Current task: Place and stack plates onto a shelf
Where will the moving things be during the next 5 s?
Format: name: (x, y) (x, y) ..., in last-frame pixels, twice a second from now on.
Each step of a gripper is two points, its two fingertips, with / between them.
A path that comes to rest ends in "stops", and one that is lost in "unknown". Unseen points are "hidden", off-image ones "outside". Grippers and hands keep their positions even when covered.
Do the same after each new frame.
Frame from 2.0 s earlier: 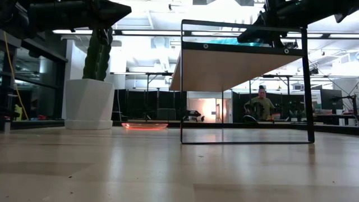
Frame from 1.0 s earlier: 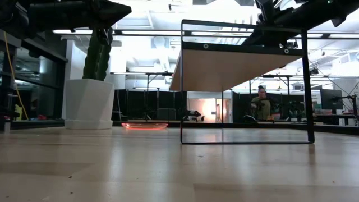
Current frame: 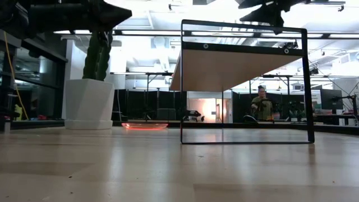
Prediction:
robot's left gripper: (133, 13)/(133, 13) (135, 69)/(137, 69) (144, 101)/(144, 105) (139, 117)/(140, 120) (141, 119)/(142, 121) (151, 111)/(153, 111) (147, 99)/(147, 99) (160, 105)/(160, 105) (160, 114)/(160, 114) (155, 119)/(155, 119) (155, 127)/(155, 127)
robot's right gripper: (238, 20)/(239, 29) (240, 24)/(242, 32) (241, 27)/(243, 35) (238, 39)/(240, 46) stops

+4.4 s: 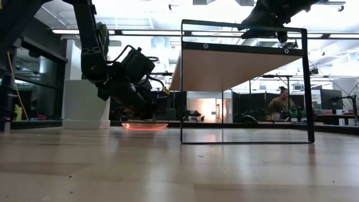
translucent orange plate: (145, 126) (140, 127) (134, 127) (126, 128) (103, 130) (80, 133) (71, 134) (71, 134) (71, 134) (67, 134) (62, 122)
robot's left gripper: (156, 119)/(156, 119) (153, 126)/(153, 126) (151, 130)/(151, 130) (120, 133)/(120, 133) (57, 132)/(57, 132) (79, 98)/(79, 98) (73, 107)/(73, 107) (78, 116)/(82, 113) (70, 129)/(74, 125) (68, 133)/(71, 130) (71, 121)/(71, 121)
robot's right gripper: (237, 40)/(240, 46) (237, 40)/(240, 46) (237, 40)/(241, 47) (239, 43)/(242, 49) (238, 48)/(241, 54) stops

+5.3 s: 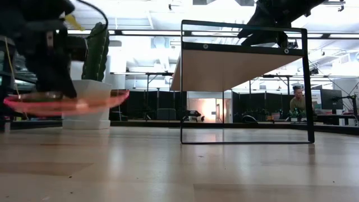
translucent orange plate: (66, 103) (130, 45) (184, 37) (193, 63) (192, 65) (192, 65) (191, 67) (190, 72) stops
robot's left gripper: (77, 97)/(77, 97) (116, 29)/(116, 29) (170, 37)/(170, 37) (183, 59)/(183, 59) (180, 58)/(180, 58) (179, 59)/(180, 59) (178, 61)/(181, 58) (171, 62)/(175, 58) (162, 80)/(162, 80) (170, 76)/(170, 76) (172, 68)/(172, 68)
robot's right gripper: (237, 48)/(241, 54) (237, 48)/(241, 54) (238, 48)/(241, 54) (240, 52)/(243, 57) (240, 52)/(243, 57) (240, 52)/(243, 57) (237, 59)/(241, 63) (236, 52)/(240, 56) stops

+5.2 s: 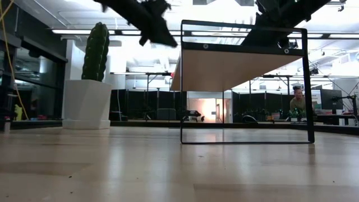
robot's left gripper: (176, 46)/(176, 46) (148, 18)/(148, 18) (143, 10)/(143, 10) (143, 12)/(143, 12) stops
robot's right gripper: (240, 57)/(243, 61) (240, 46)/(243, 50) outside outside outside outside outside outside outside outside outside

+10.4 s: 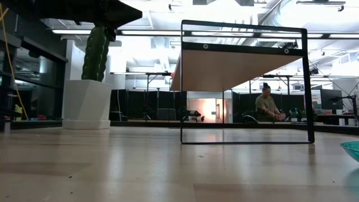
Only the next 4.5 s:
translucent teal plate: (356, 151) (352, 153) (350, 81) (320, 1) hidden (234, 42) (234, 44) stops
robot's left gripper: (143, 15)/(143, 15) (143, 15)/(143, 15) (143, 14)/(143, 14) (143, 14)/(143, 14) (143, 14)/(143, 14) (143, 14)/(143, 14) (143, 15)/(143, 15) (143, 15)/(143, 15) (142, 15)/(142, 15) (123, 11)/(123, 11)
robot's right gripper: outside outside outside (308, 4)/(308, 4) (247, 10)/(247, 10) (237, 50)/(237, 50) (235, 50)/(235, 50) (233, 54)/(235, 57) (237, 36)/(242, 44) (248, 40)/(250, 44)

